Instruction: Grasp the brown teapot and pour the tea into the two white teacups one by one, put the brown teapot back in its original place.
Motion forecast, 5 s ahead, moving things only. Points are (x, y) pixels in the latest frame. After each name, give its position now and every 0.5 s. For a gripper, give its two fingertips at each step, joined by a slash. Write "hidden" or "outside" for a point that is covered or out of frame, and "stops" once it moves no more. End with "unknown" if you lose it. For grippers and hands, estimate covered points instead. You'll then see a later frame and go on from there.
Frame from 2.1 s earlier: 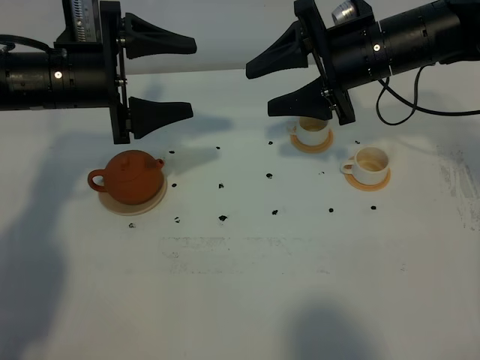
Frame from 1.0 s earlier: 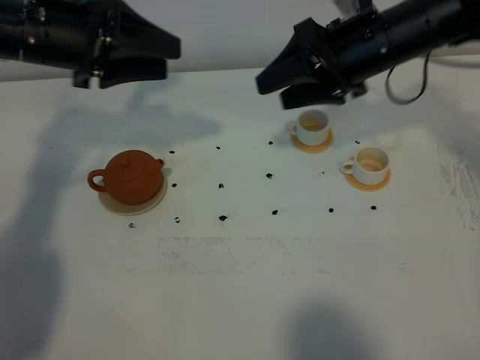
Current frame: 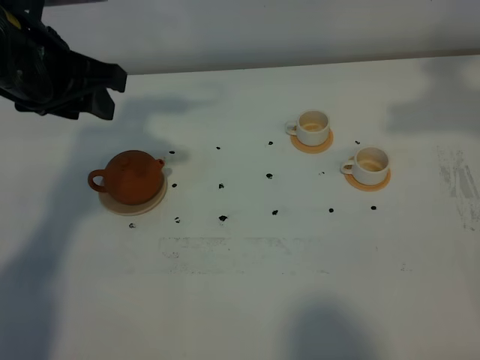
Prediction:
left gripper: (125, 79)/(112, 111) (89, 143)/(76, 154) (69, 167)/(57, 171) (59, 171)/(49, 174) (87, 178)/(77, 179) (89, 175)/(79, 175) (79, 170)/(69, 171) (84, 172)/(74, 173) (79, 162)/(68, 163) (69, 154)/(53, 156) (54, 152)/(33, 156)

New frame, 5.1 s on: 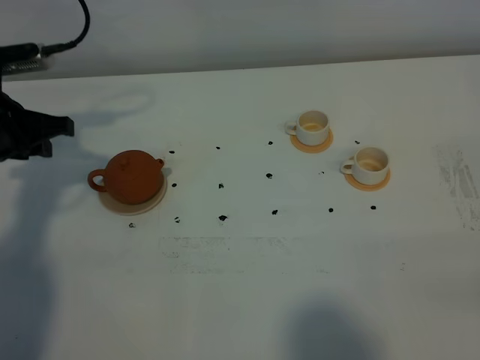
left gripper: (51, 151)/(29, 156) (74, 150)/(53, 152) (92, 159)/(73, 161) (97, 166)/(78, 169) (98, 173)/(79, 177) (96, 183)/(78, 188) (95, 193)/(77, 198) (94, 191)/(75, 194) (90, 191)/(70, 193) (78, 200)/(59, 201) (87, 204)/(68, 205)

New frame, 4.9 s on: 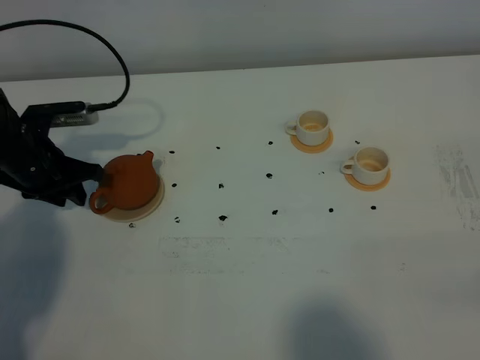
left gripper: (83, 203)/(64, 205) (100, 206)/(82, 206) (101, 219)/(83, 219) (112, 219)/(96, 218) (113, 226)/(95, 225) (102, 190)/(82, 190) (128, 200)/(108, 202) (113, 217)/(92, 218) (114, 218)/(92, 219) (121, 216)/(99, 216) (125, 216)/(104, 216)

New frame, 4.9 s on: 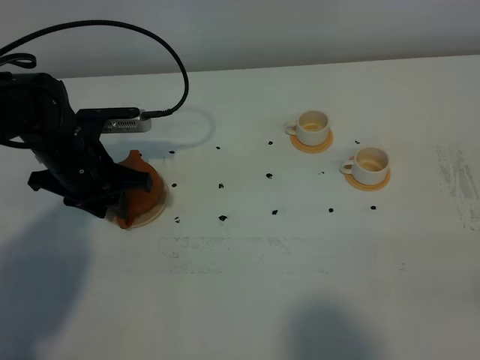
brown teapot: (133, 187) (133, 187) (133, 187) (133, 187) (133, 187) (133, 188) (133, 189) (136, 181) (142, 167) (177, 134) (213, 101)
left gripper: (125, 216)/(103, 217) (126, 214)/(105, 214) (129, 214)/(107, 214) (130, 215)/(109, 215) (130, 215)/(110, 216) (128, 217)/(112, 218) (125, 221)/(115, 221) (124, 212)/(116, 211) (125, 195)/(119, 194) (157, 161)/(150, 159) (188, 128)/(182, 125)

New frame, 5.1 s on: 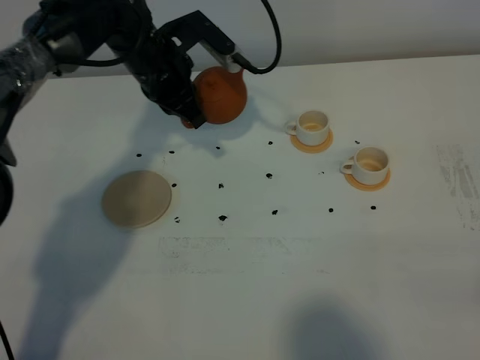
brown teapot: (218, 95) (249, 93) (252, 85) (266, 90) (271, 86) (271, 88) (276, 89) (277, 88) (275, 89) (276, 90) (279, 92)
left gripper: (193, 122)/(187, 119) (221, 113)/(217, 109) (227, 103)/(223, 99) (240, 104)/(236, 100) (244, 97)/(241, 93) (242, 94)/(239, 90) (247, 91)/(246, 86) (248, 86)/(247, 82) (248, 85)/(247, 80) (250, 83)/(250, 79) (254, 82)/(254, 77)

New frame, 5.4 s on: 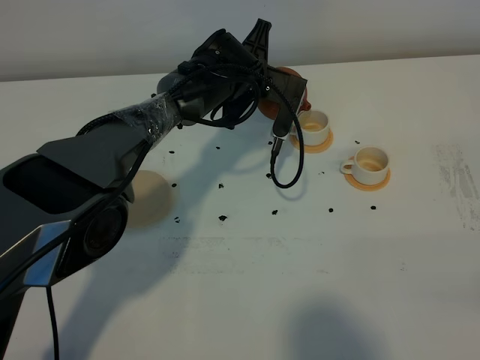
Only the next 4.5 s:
brown teapot: (281, 94) (284, 87) (284, 84) (285, 82) (285, 81) (285, 80) (285, 78) (286, 76) (289, 74) (288, 72)
left gripper: (257, 81)/(258, 76) (260, 74)/(262, 70) (261, 70)/(264, 65) (264, 67)/(266, 63) (264, 65)/(267, 61) (265, 63)/(268, 59) (266, 60)/(269, 57) (267, 58)/(270, 54) (271, 56)/(274, 52) (271, 54)/(274, 51)

